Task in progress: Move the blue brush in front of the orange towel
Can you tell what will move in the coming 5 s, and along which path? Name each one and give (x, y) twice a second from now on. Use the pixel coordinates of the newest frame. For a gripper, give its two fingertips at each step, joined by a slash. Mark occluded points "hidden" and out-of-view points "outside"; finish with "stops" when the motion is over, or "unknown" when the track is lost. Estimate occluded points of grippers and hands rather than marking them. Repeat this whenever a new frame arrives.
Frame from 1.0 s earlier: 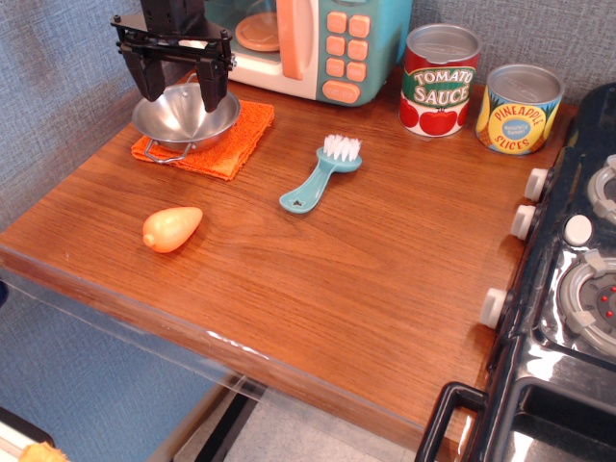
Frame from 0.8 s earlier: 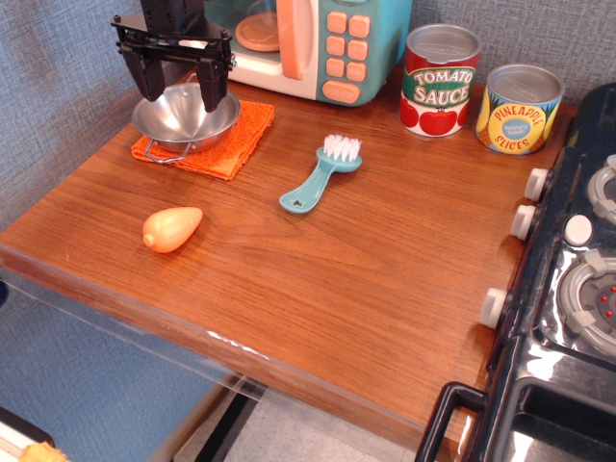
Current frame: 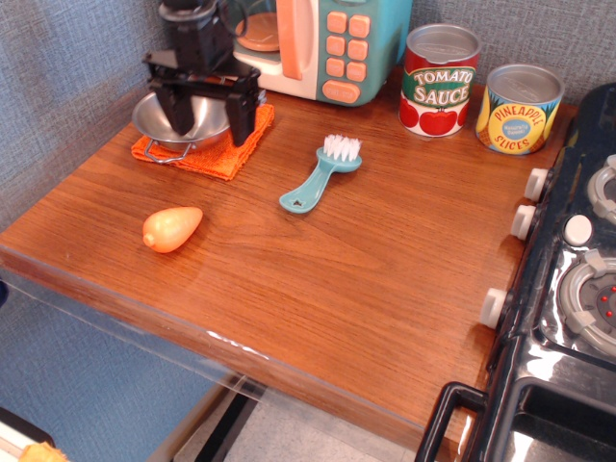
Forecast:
blue brush with white bristles: (322, 173) (322, 173) (322, 173) (322, 172) (321, 167) (288, 127) (152, 133) (97, 162) (64, 198) (74, 200) (84, 201)
black robot gripper: (183, 134)/(240, 145) (232, 151)/(288, 169) (282, 175)/(334, 199) (298, 179)/(341, 198) (304, 179)/(327, 189) (272, 137)/(297, 144) (137, 141)/(163, 146) (78, 172)/(104, 180) (43, 208)/(68, 218) (41, 186)/(79, 199) (39, 164)/(90, 180)

